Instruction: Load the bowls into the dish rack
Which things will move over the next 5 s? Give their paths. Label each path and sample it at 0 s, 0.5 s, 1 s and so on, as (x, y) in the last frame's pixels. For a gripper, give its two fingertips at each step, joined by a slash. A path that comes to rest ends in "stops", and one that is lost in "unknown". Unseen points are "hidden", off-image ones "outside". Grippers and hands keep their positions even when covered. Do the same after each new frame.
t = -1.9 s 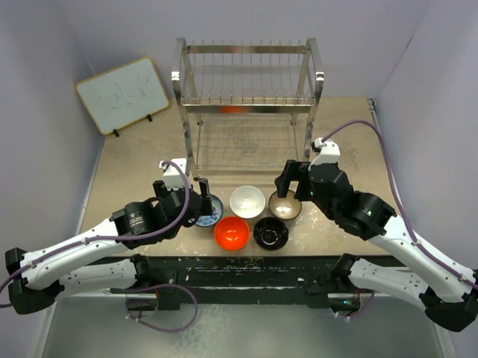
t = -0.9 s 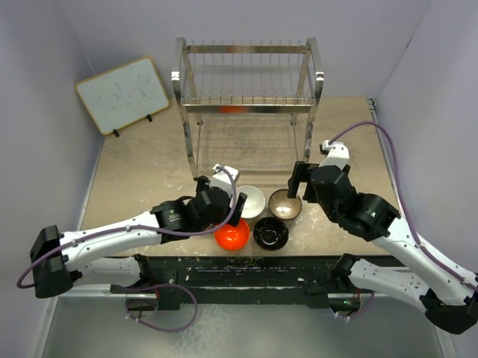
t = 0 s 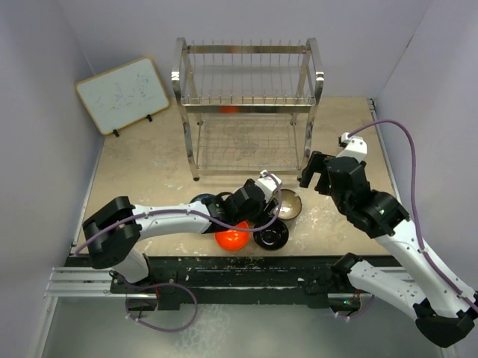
white bowl: hidden (247, 201) (247, 201) (245, 199) (243, 196) hidden (252, 160) (258, 159) (265, 156) (275, 145) (282, 133)
robot's left gripper: (254, 199)/(268, 211) (257, 200)/(267, 209) (254, 201)/(264, 209) (258, 204)/(263, 208) (259, 204)/(259, 204) (264, 187)/(265, 187) (266, 162)/(266, 162) (271, 158)/(272, 158) (275, 152)/(275, 152) (281, 137)/(281, 137) (287, 126)/(287, 125)
robot's right gripper: (305, 170)/(333, 176) (306, 170)/(334, 176) (305, 171)/(333, 176) (306, 172)/(333, 177) (306, 171)/(334, 176) (309, 162)/(337, 167) (313, 147)/(342, 152) (318, 142)/(348, 147) (322, 142)/(353, 147) stops

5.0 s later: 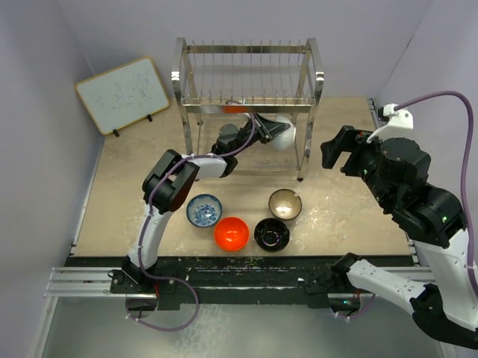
white bowl: (282, 133) (286, 134) (285, 132) (282, 134) (280, 135) (274, 135) (271, 138) stops
robot's left gripper: (288, 125)/(288, 125) (291, 125)/(291, 125) (289, 122)/(289, 122) (283, 125)/(284, 124) (275, 136)/(276, 130) (264, 140)/(269, 130) (257, 145)/(267, 133) (250, 148)/(263, 135) (257, 147)/(272, 136) (281, 144)/(295, 135) (286, 145)/(298, 136)
robot's right gripper: (323, 142)/(354, 146) (322, 143)/(354, 146) (322, 143)/(353, 146) (320, 146)/(352, 148) (318, 149)/(349, 151) (315, 150)/(347, 151) (313, 151)/(345, 152) stops

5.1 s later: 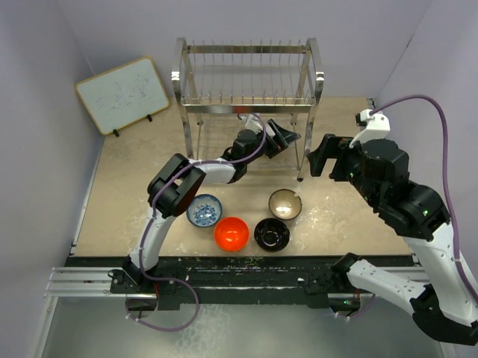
white bowl: (269, 138) (268, 137) (267, 134) (266, 131) (265, 129) (265, 129) (265, 129) (262, 127) (246, 124) (232, 122) (231, 122)
robot's left gripper: (287, 144)/(298, 136) (284, 142)/(296, 131) (269, 143)/(283, 131) (262, 142)/(278, 130) (272, 141)/(293, 135) (289, 138)/(306, 135) (290, 126)/(307, 123) (282, 125)/(300, 119) (264, 125)/(280, 116) (243, 117)/(258, 105) (238, 118)/(254, 106)

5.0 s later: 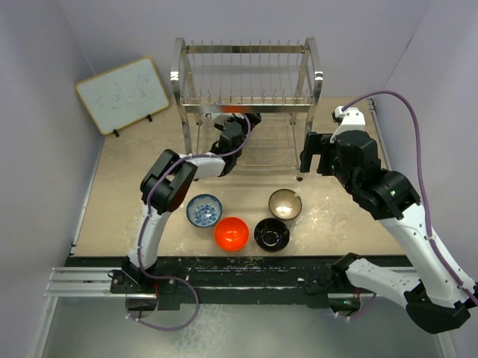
white bowl: (231, 122) (232, 124) (232, 124) (232, 124) (232, 124) (227, 125) (227, 125) (226, 125) (219, 126) (209, 127) (209, 127)
robot's left gripper: (239, 118)/(254, 106) (251, 118)/(269, 111) (263, 112)/(284, 110) (254, 121)/(275, 121) (248, 123)/(269, 122) (243, 128)/(265, 126) (249, 119)/(271, 119) (246, 120)/(268, 119) (234, 126)/(256, 123) (226, 127)/(248, 124) (233, 133)/(255, 133)

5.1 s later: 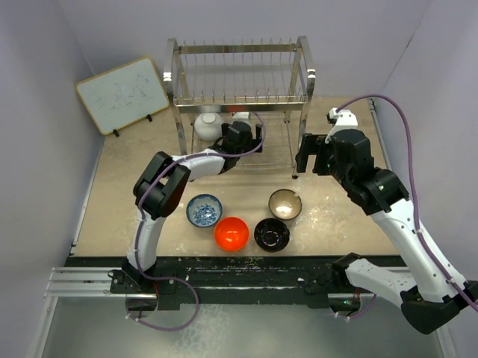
blue patterned bowl: (204, 210) (204, 210) (204, 210) hidden hidden (204, 210) (204, 210) (203, 209) (202, 207) hidden (230, 177)
robot's left gripper: (236, 139)/(258, 140) (242, 144)/(264, 148) (242, 158)/(262, 164) (237, 183)/(256, 193) (218, 199)/(238, 204) (211, 210)/(231, 210) (212, 206)/(225, 206) (217, 205)/(221, 205) (216, 204)/(219, 204) (232, 196)/(232, 196) (237, 172)/(237, 172)
robot's right gripper: (298, 155)/(328, 155) (300, 159)/(329, 159) (302, 159)/(331, 159) (302, 160)/(331, 160) (301, 166)/(329, 166) stops

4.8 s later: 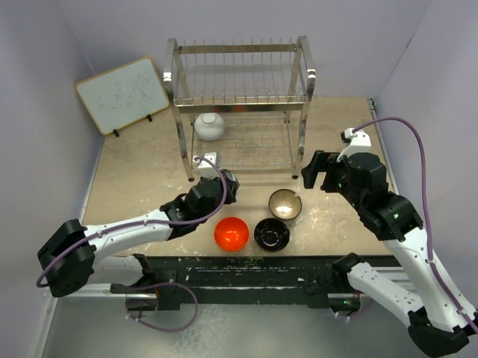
blue patterned bowl: (223, 186) (245, 161) (253, 151) (264, 140) (276, 130) (280, 129) (277, 130) (272, 132) (269, 135) (267, 138) (267, 139)
robot's left gripper: (236, 181)/(236, 181) (253, 156)/(253, 156) (257, 143)/(257, 143) (265, 128)/(265, 128) (276, 121)/(276, 121) (279, 121)/(279, 121) (274, 123)/(274, 123) (264, 125)/(265, 123) (251, 134)/(255, 130) (245, 140)/(251, 134) (242, 136)/(251, 131)
robot's right gripper: (304, 169)/(332, 169) (303, 163)/(331, 163) (304, 155)/(333, 155) (303, 154)/(332, 154) (305, 152)/(334, 152) (307, 150)/(337, 150) (307, 150)/(338, 150) (308, 150)/(338, 151) (305, 152)/(335, 152) stops

